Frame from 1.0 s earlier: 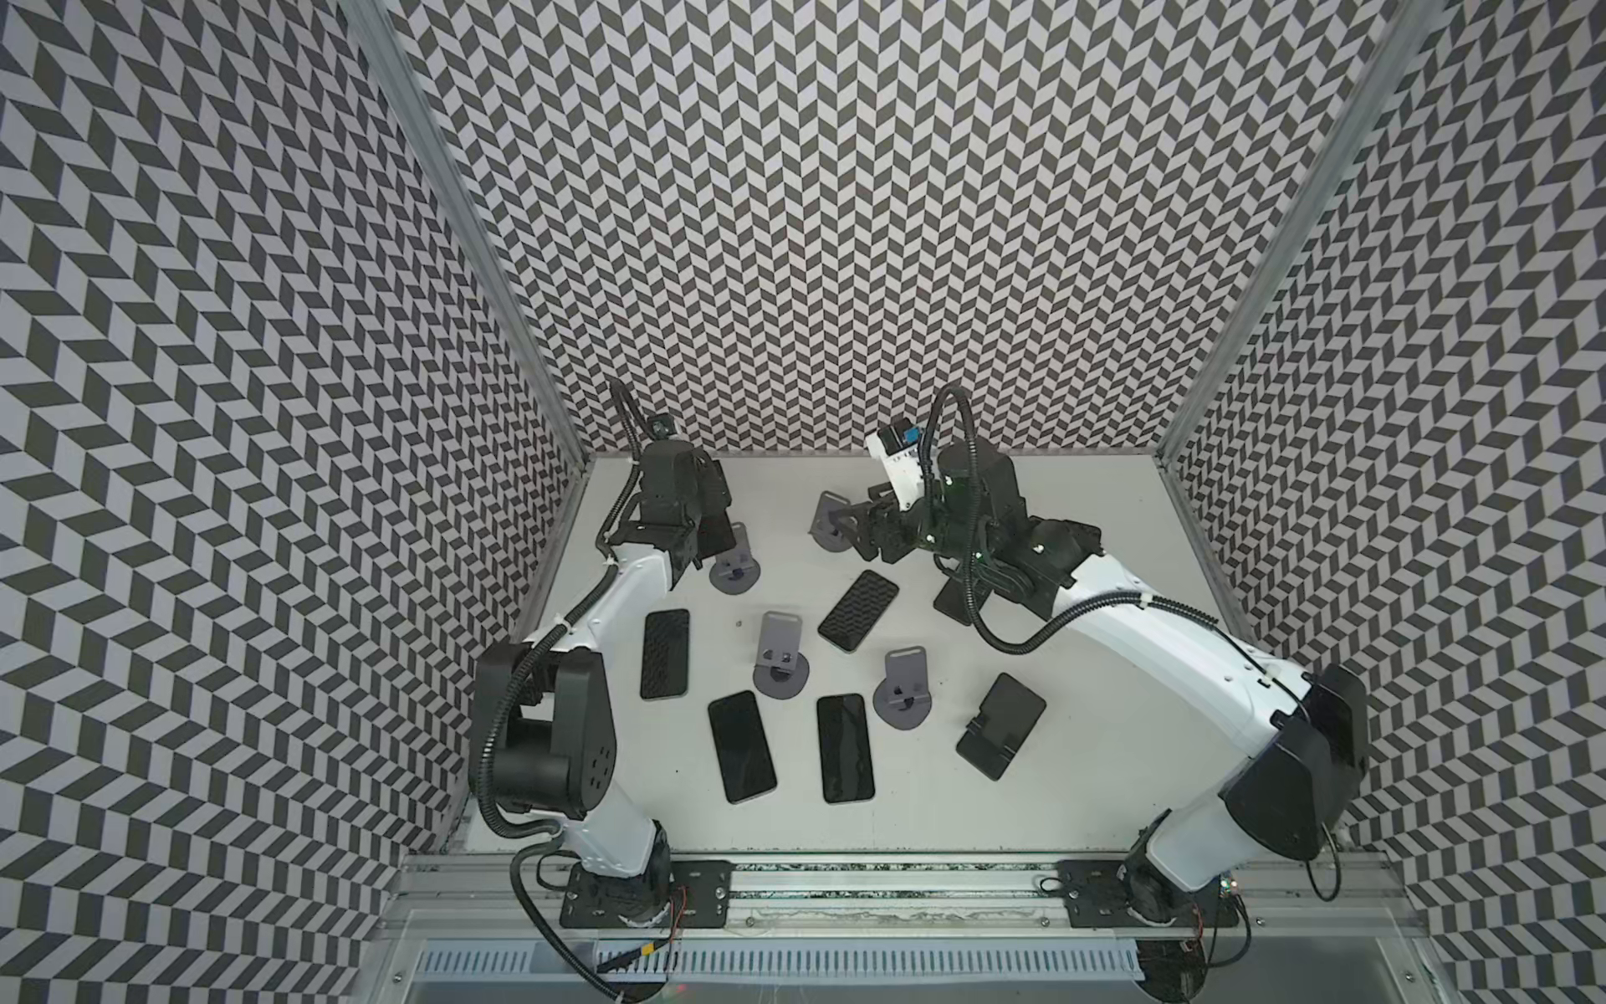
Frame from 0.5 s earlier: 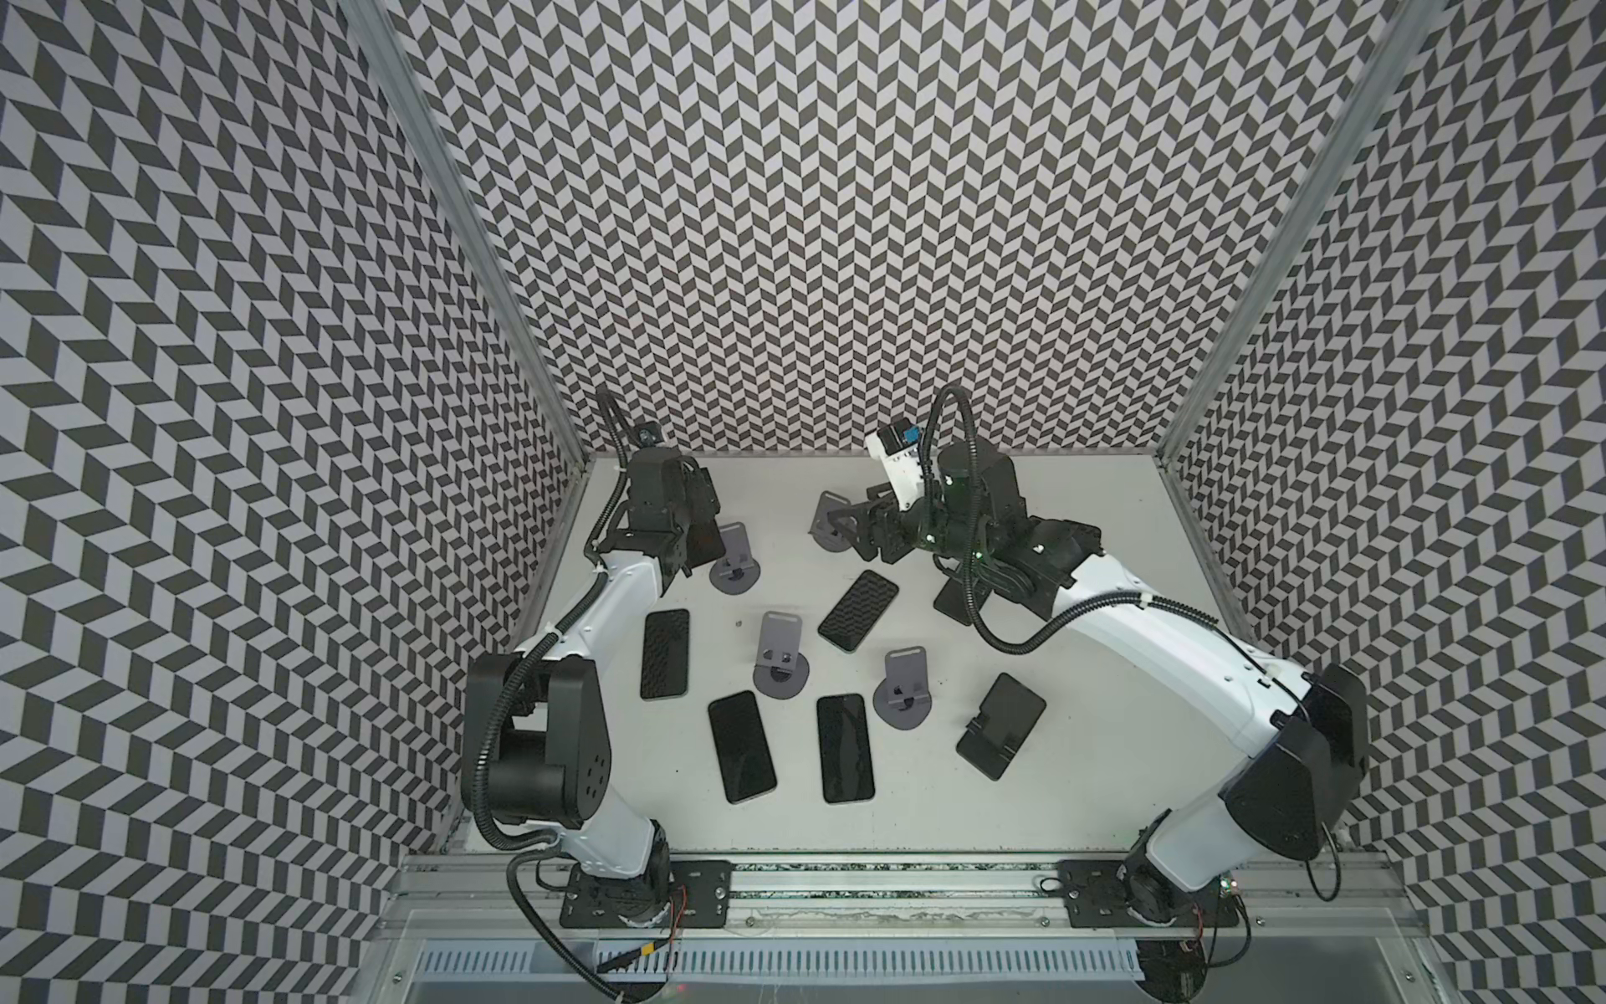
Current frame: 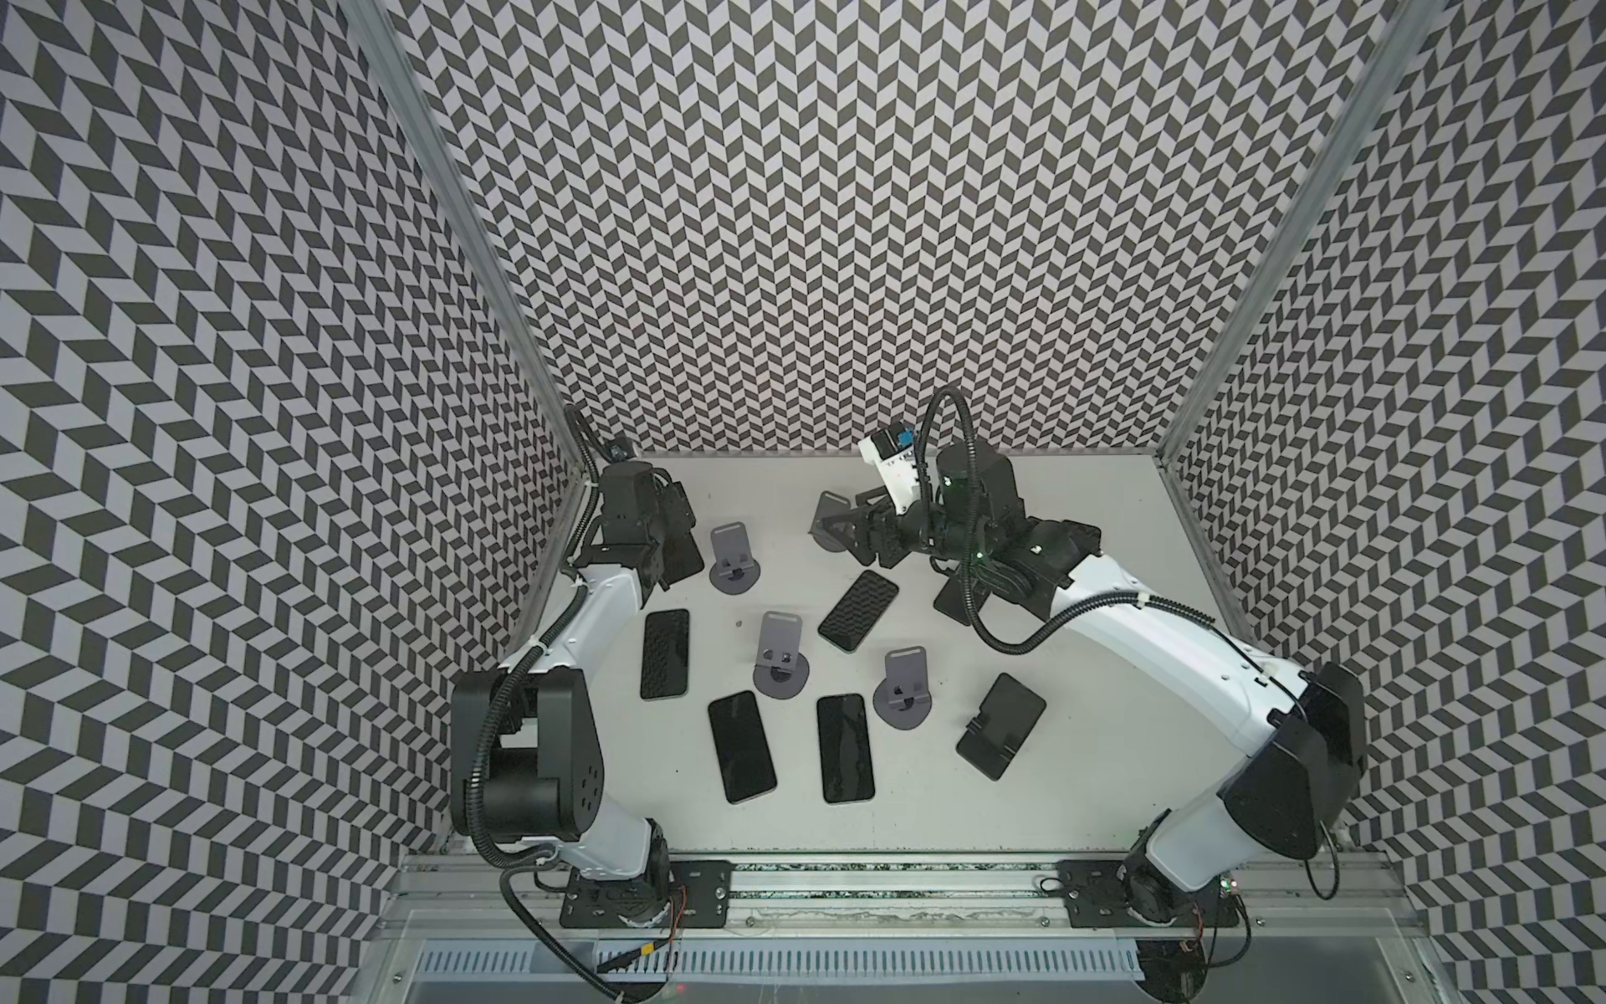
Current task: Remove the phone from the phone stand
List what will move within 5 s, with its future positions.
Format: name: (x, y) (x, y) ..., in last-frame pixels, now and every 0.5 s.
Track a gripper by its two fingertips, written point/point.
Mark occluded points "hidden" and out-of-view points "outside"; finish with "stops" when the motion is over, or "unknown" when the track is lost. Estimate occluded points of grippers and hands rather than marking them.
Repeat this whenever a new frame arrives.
black smartphone: (675, 547) (655, 553) (642, 561) (641, 564) (645, 553) (647, 552) (644, 543) (645, 546) (656, 554) (666, 557) (671, 560)
robot's left gripper: (660, 485)/(701, 475) (633, 502)/(675, 489) (597, 515)/(638, 499) (600, 531)/(639, 515) (606, 513)/(644, 499) (611, 514)/(648, 500) (607, 502)/(646, 490) (615, 509)/(653, 499) (630, 517)/(667, 509) (649, 516)/(684, 509) (656, 527)/(691, 520)
robot's right gripper: (829, 515)/(865, 494) (824, 522)/(854, 501) (795, 554)/(823, 529) (761, 570)/(789, 541) (753, 582)/(781, 553) (754, 594)/(782, 566) (752, 606)/(780, 579) (754, 613)/(782, 585) (765, 626)/(791, 597) (784, 620)/(810, 592) (791, 608)/(818, 581)

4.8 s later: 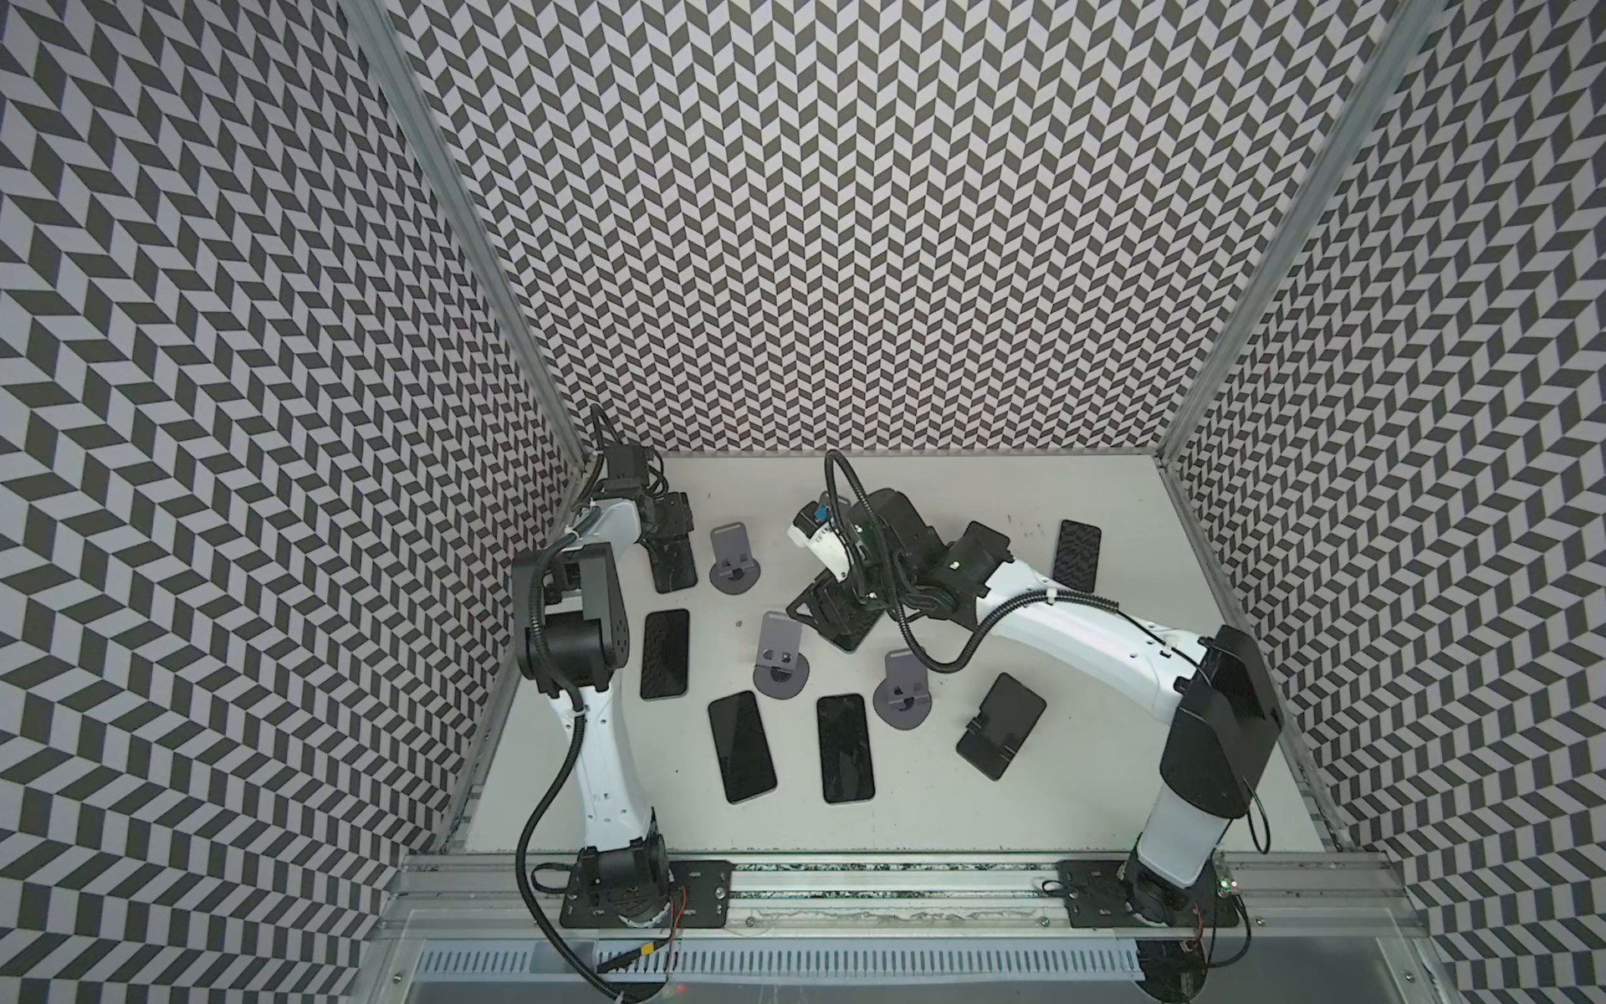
robot's left gripper: (653, 521)/(688, 514) (660, 534)/(692, 528) (659, 532)/(695, 523) (655, 530)/(694, 519) (634, 510)/(679, 499) (638, 556)/(687, 549) (650, 567)/(698, 558) (634, 562)/(692, 551) (544, 624)/(612, 592) (582, 608)/(649, 591) (613, 609)/(677, 600)
robot's right gripper: (790, 610)/(816, 583) (791, 608)/(818, 582) (788, 604)/(815, 578) (784, 596)/(813, 569) (793, 573)/(827, 546) (848, 573)/(891, 548) (931, 549)/(978, 537) (949, 529)/(998, 523) (1081, 541)/(1134, 547) (1072, 604)/(1121, 605) (1047, 583)/(1110, 580)

